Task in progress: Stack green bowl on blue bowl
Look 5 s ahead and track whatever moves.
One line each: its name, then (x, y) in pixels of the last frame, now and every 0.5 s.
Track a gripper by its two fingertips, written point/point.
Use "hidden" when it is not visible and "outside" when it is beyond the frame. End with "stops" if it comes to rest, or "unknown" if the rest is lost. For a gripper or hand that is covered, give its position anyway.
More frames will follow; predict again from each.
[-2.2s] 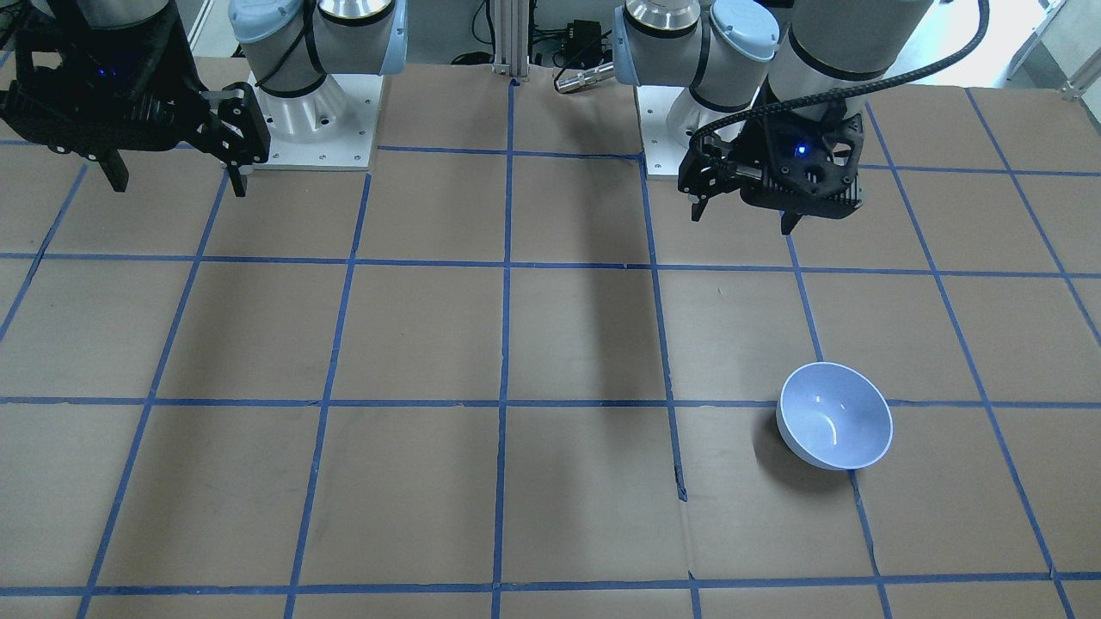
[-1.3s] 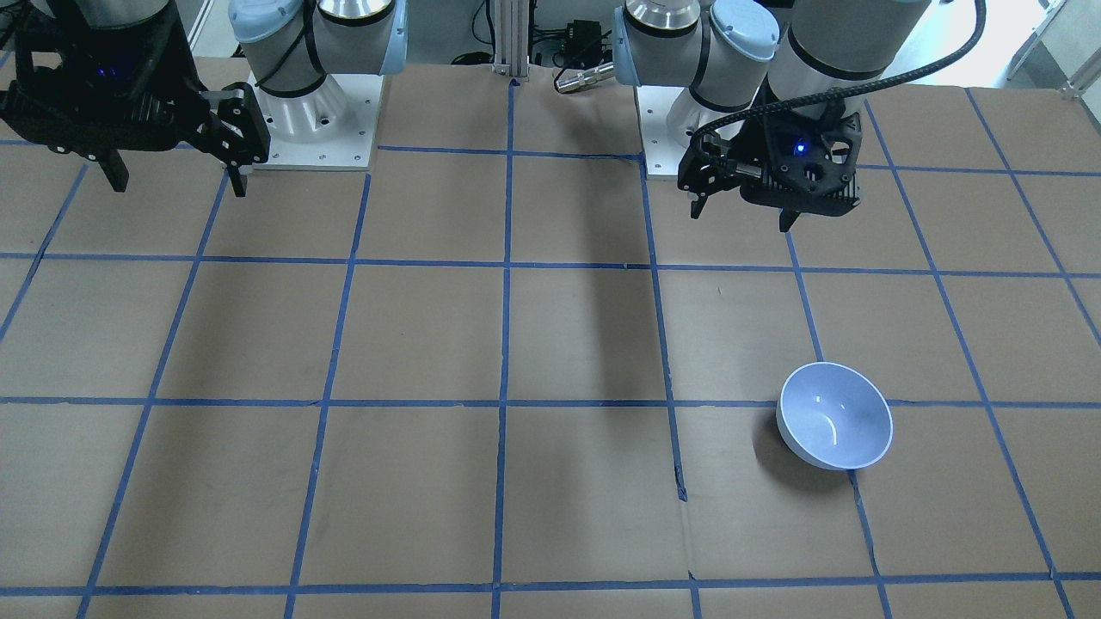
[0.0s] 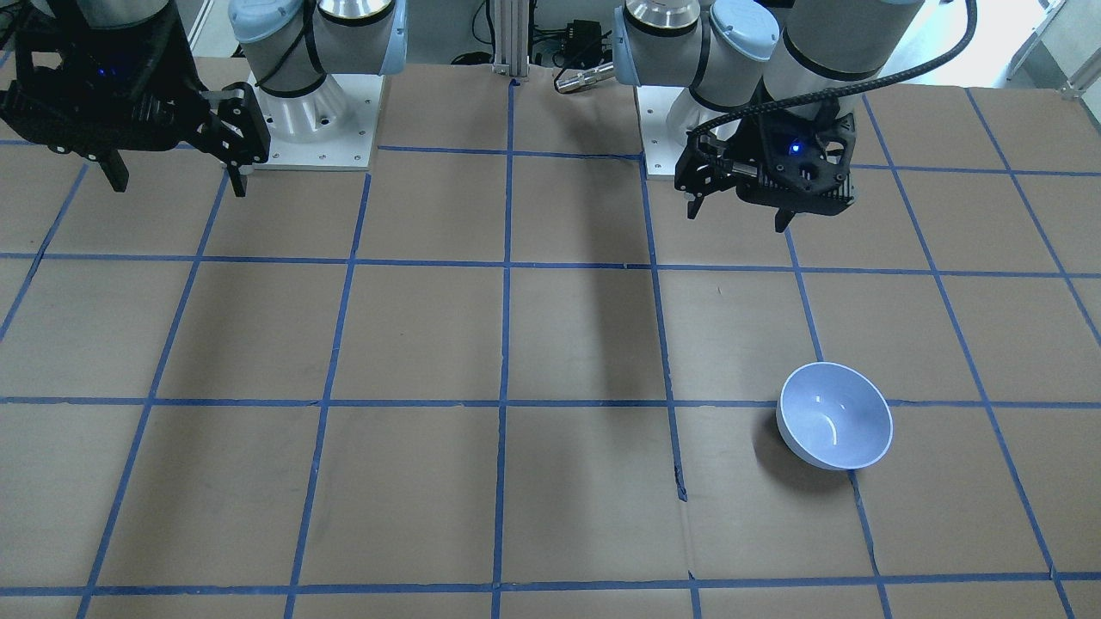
robot's left gripper: (772, 228)/(692, 215) (777, 235)/(697, 223) (789, 238)/(708, 225) (902, 269)/(821, 244) (1016, 318)/(936, 283) outside/(1073, 304) outside outside outside outside outside

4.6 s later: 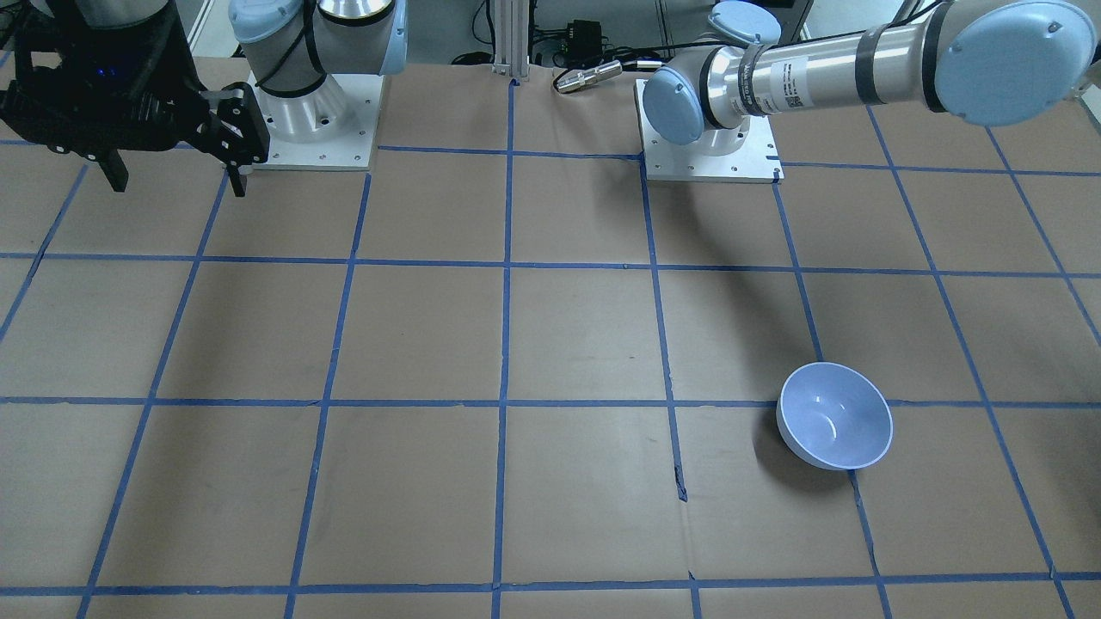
robot's left gripper: outside outside outside outside outside outside outside outside outside outside (951, 409)/(948, 407)

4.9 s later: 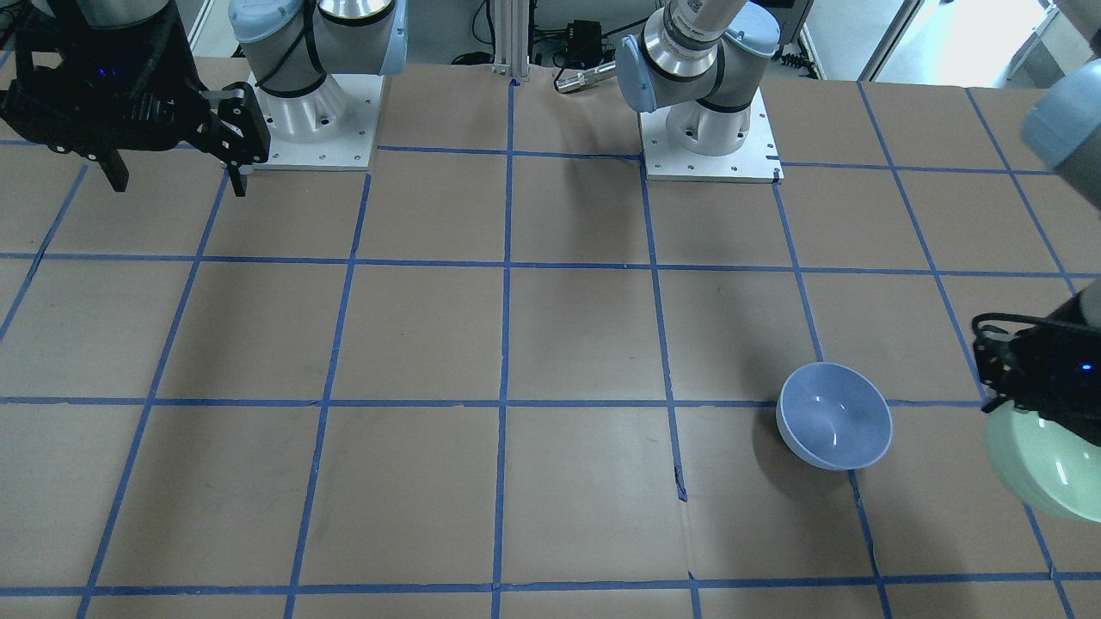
green bowl: (1055, 459) (962, 435) (874, 413) (869, 409) (859, 409) (848, 409) (840, 409) stops
robot's left gripper: (993, 411)/(989, 408) (863, 399)/(860, 397) (810, 386)/(807, 384) (807, 383)/(804, 381) (810, 381)/(805, 379) (828, 385)/(786, 365) (868, 366)/(792, 342) (837, 334)/(755, 320) (804, 255)/(717, 252) (774, 222)/(689, 218) (782, 218)/(698, 216)

